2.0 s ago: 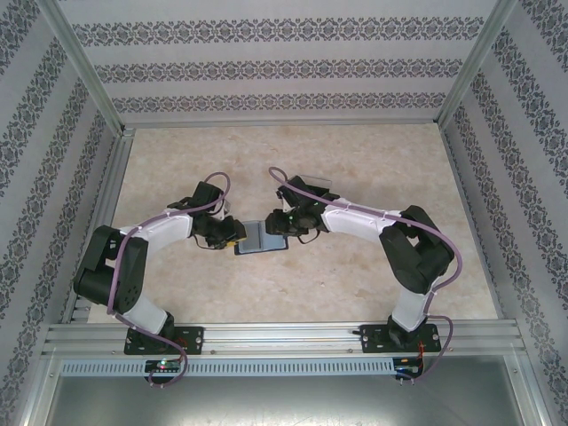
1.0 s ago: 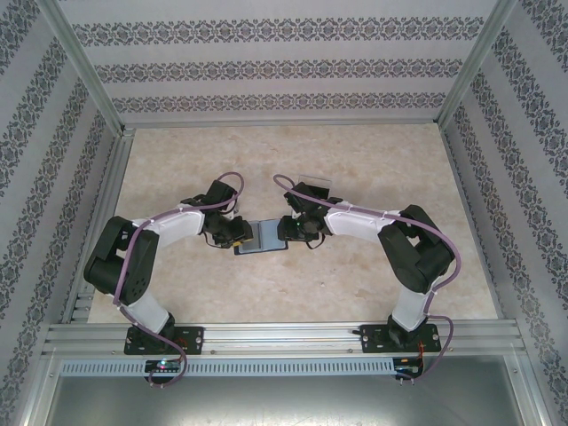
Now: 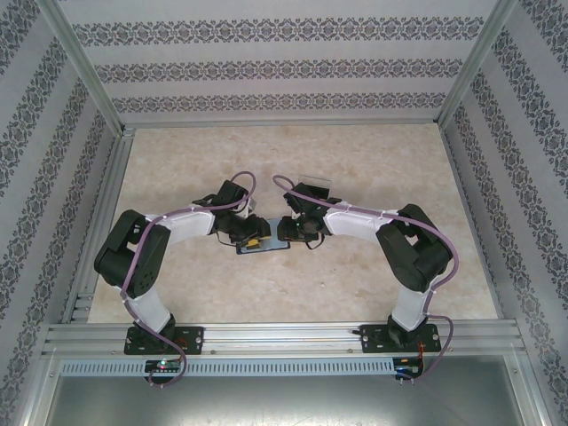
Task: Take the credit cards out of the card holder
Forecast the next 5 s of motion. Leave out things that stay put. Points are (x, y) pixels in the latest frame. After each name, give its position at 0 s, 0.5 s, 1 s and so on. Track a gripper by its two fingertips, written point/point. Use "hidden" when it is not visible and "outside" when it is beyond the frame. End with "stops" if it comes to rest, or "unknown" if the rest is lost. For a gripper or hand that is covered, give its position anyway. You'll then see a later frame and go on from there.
robot's left gripper: (262, 239)/(272, 235) (270, 236)/(279, 231) (268, 236)/(277, 232) (272, 230)/(279, 226) (273, 232)/(280, 228) (257, 218)/(266, 213) (246, 241)/(258, 232) (247, 245)/(260, 236) (246, 236)/(260, 229) stops
robot's right gripper: (281, 235)/(292, 235) (284, 235)/(294, 236) (280, 237)/(289, 238) (282, 242)/(289, 243) (270, 241)/(277, 242) (269, 242)/(276, 243) (269, 242)/(276, 243) (269, 240)/(277, 241) (277, 226)/(285, 226) (279, 231)/(286, 232) (278, 233)/(286, 233)

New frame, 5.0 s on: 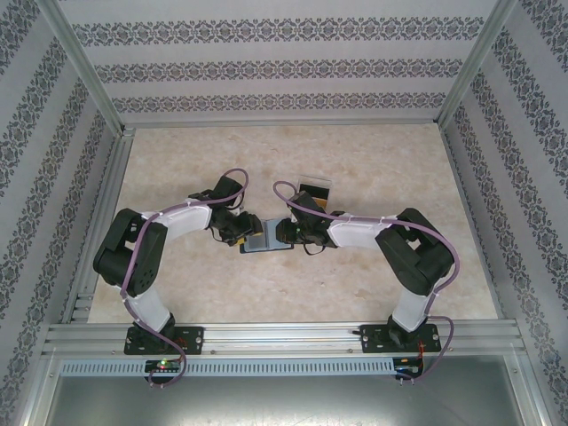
robot's left gripper: (248, 239)/(261, 232) (245, 237)/(259, 231) (246, 238)/(259, 232) (248, 239)/(266, 230) (252, 237)/(273, 226) (253, 237)/(276, 224) (252, 235)/(276, 224) (249, 226)/(270, 216) (251, 229)/(254, 228) (249, 235)/(252, 233) (250, 235)/(252, 233)
robot's right gripper: (278, 233)/(286, 233) (280, 234)/(284, 234) (280, 234)/(283, 234) (279, 233)/(282, 234) (279, 233)/(282, 234) (281, 232)/(288, 232) (290, 227)/(299, 228) (284, 224)/(291, 225) (267, 227)/(270, 228) (267, 232)/(270, 233) (264, 232)/(268, 234)

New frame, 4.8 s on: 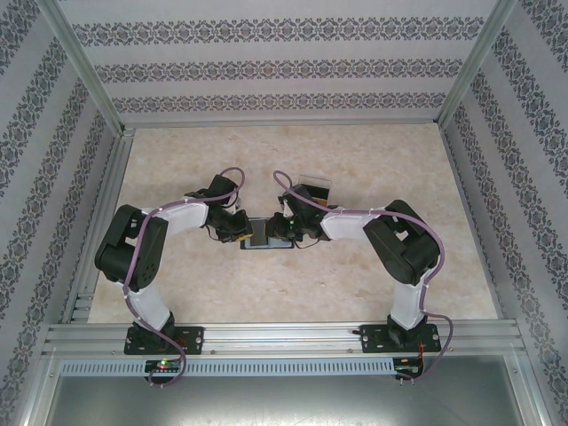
black credit card: (259, 233) (259, 233) (260, 233) (261, 233) (261, 232) (263, 232) (263, 232) (275, 231) (293, 220) (306, 192) (315, 183)
robot's left gripper: (249, 235)/(252, 233) (250, 235)/(253, 233) (251, 235)/(253, 234) (251, 235)/(254, 234) (251, 235)/(253, 234) (251, 235)/(254, 234) (252, 235)/(254, 234) (252, 235)/(254, 234) (252, 234)/(255, 233) (243, 213)/(266, 200) (228, 208)/(253, 197)
robot's right gripper: (266, 231)/(270, 233) (265, 232)/(269, 233) (268, 231)/(272, 232) (267, 232)/(269, 233) (269, 232)/(270, 232) (271, 230)/(274, 231) (270, 229)/(270, 229) (283, 230)/(283, 230) (299, 221)/(299, 221) (314, 186)/(315, 186) (320, 181)/(320, 180)

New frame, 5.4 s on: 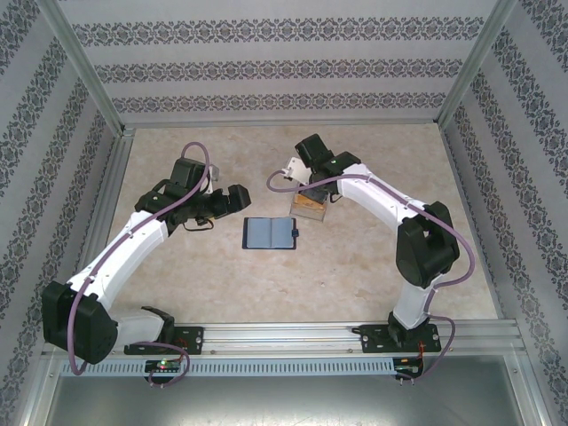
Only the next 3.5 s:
robot's left gripper: (222, 210)/(248, 200) (220, 210)/(246, 199) (219, 210)/(245, 198) (218, 211)/(244, 199) (218, 212)/(244, 200) (219, 214)/(245, 202) (216, 212)/(242, 201) (169, 201)/(202, 191)
robot's right gripper: (315, 184)/(315, 184) (313, 182)/(313, 182) (313, 187)/(314, 187) (313, 190)/(314, 190) (313, 190)/(316, 185) (319, 186)/(322, 179) (336, 170)/(349, 161) (362, 185)/(395, 186)

